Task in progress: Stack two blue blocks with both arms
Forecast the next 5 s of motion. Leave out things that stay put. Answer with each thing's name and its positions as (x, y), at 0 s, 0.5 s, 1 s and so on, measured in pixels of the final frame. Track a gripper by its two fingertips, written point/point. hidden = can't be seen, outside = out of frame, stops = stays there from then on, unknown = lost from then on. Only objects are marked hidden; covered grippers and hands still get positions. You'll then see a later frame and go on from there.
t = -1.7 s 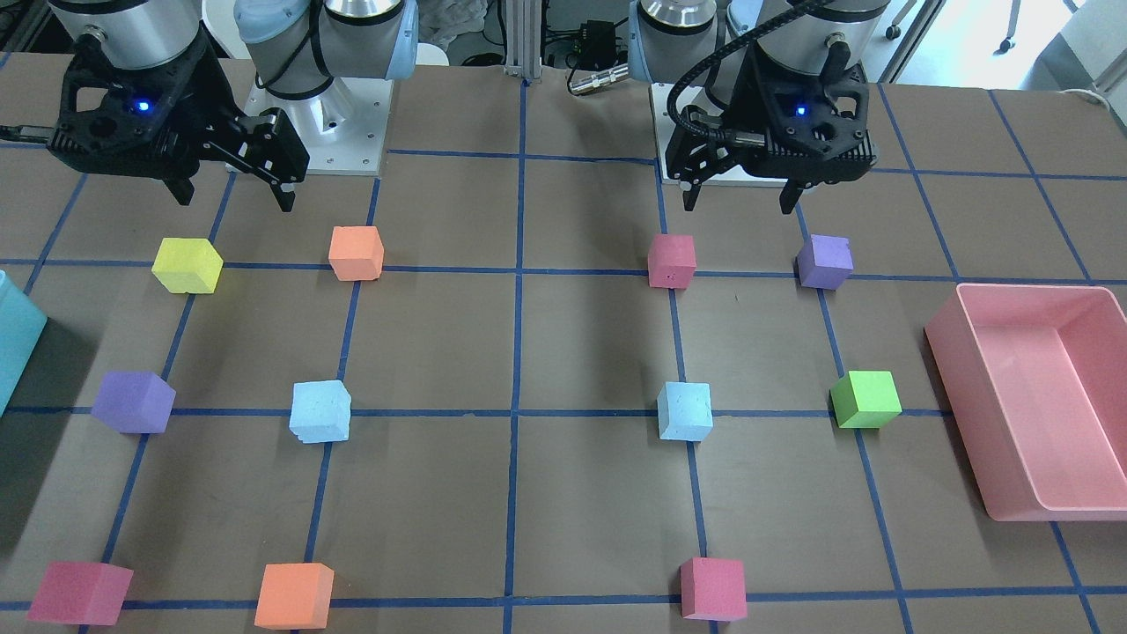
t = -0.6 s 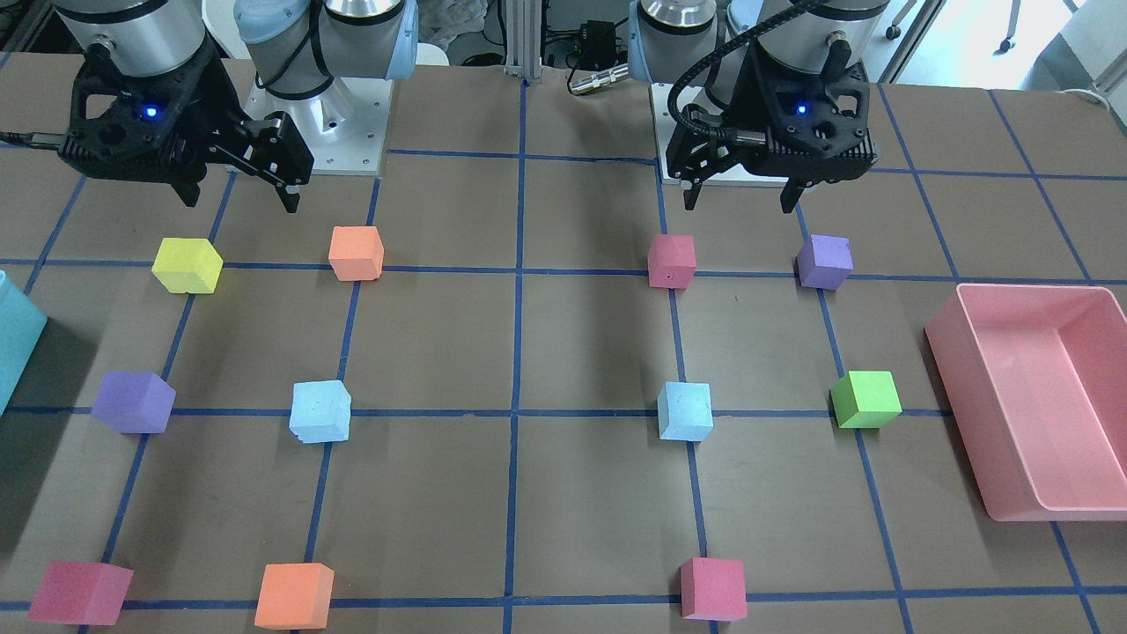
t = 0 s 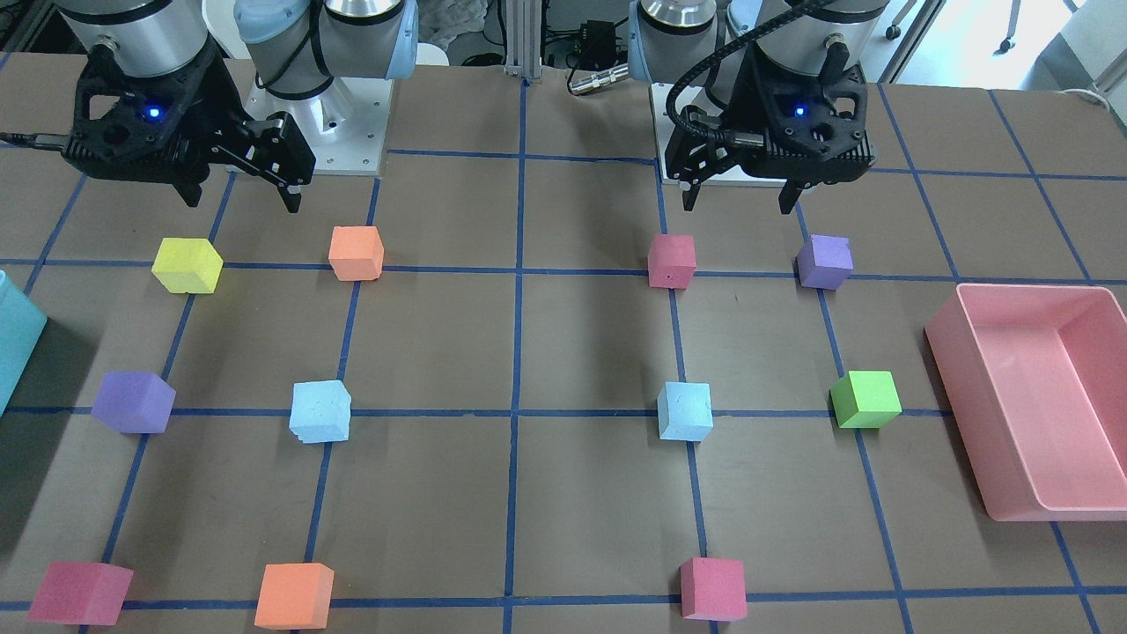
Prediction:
light blue block: (321, 410) (321, 410) (321, 410) (321, 410) (321, 410) (321, 410) (321, 410) (321, 410) (332, 419) (364, 444) (422, 491)
robot's right gripper: (294, 208)/(202, 202) (294, 209)/(202, 203) (294, 212)/(202, 206) (305, 224)/(218, 218) (317, 323)/(237, 318) (329, 386)/(254, 388) (343, 409)/(274, 412) (351, 425)/(286, 427) (342, 430)/(305, 431) (367, 460)/(331, 460) (460, 520)/(421, 518)

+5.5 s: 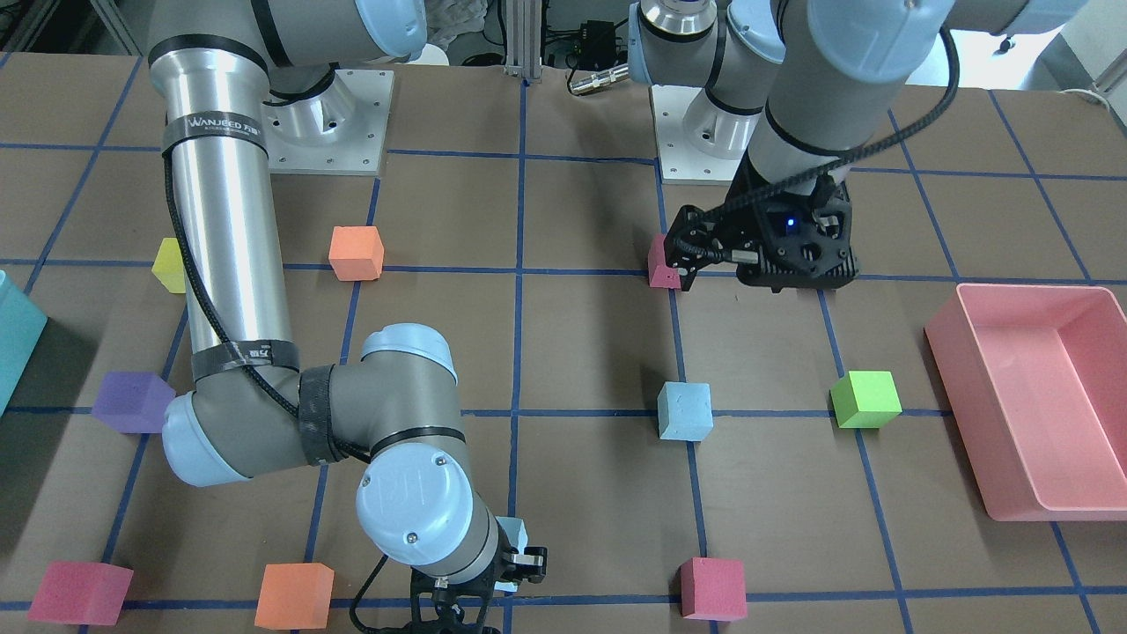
light blue block: (685, 410) (685, 410) (685, 410) (685, 410) (685, 411) (684, 433) (658, 458) (585, 489) (549, 514) (516, 539) (505, 548)
robot's left gripper: (768, 285)/(686, 284) (742, 368)/(669, 367) (728, 412)/(661, 409) (713, 415)/(652, 412) (705, 412)/(654, 410) (698, 419)/(664, 417) (684, 458)/(646, 456) (612, 501)/(571, 495) (549, 534)/(509, 525) (534, 539)/(496, 529) (531, 546)/(492, 537)
robot's right gripper: (515, 575)/(476, 572) (522, 577)/(483, 574) (524, 576)/(486, 572) (525, 577)/(486, 572) (538, 580)/(470, 570) (531, 570)/(458, 561) (467, 522)/(386, 511) (361, 411)/(271, 407) (331, 273)/(243, 270) (326, 241)/(238, 238) (326, 227)/(239, 223)

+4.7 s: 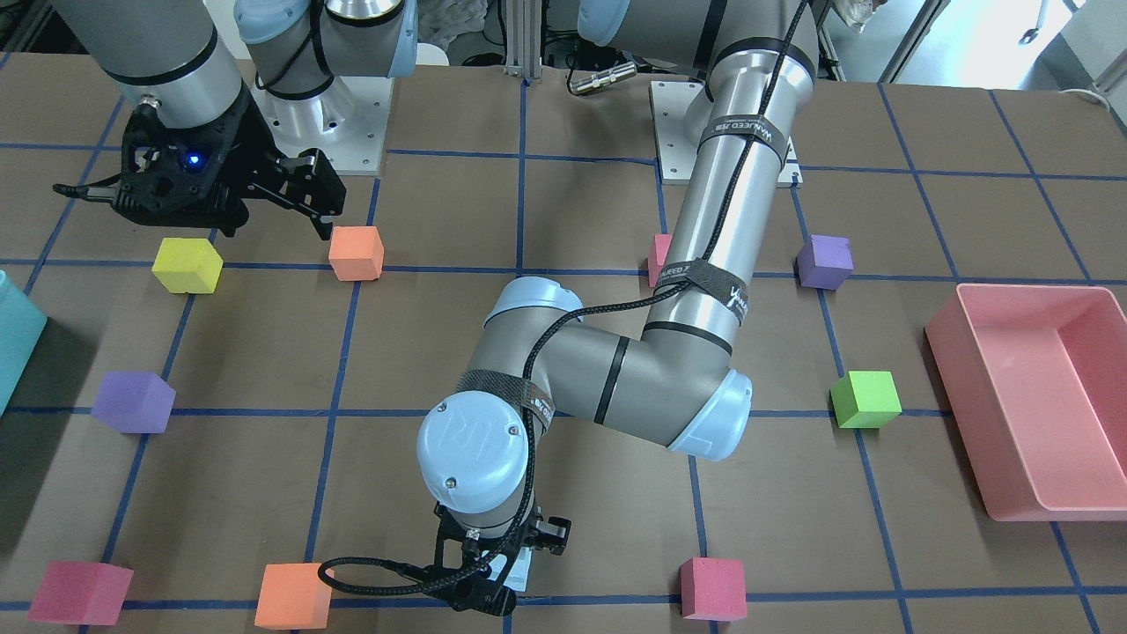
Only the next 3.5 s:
robot's left gripper: (533, 543)/(494, 533) (532, 547)/(491, 538) (544, 547)/(478, 534) (549, 519)/(472, 504) (617, 404)/(531, 389) (713, 302)/(626, 293) (736, 293)/(653, 287) (764, 258)/(681, 255)
robot's right gripper: (326, 235)/(239, 232) (321, 225)/(235, 221) (312, 220)/(225, 216) stops

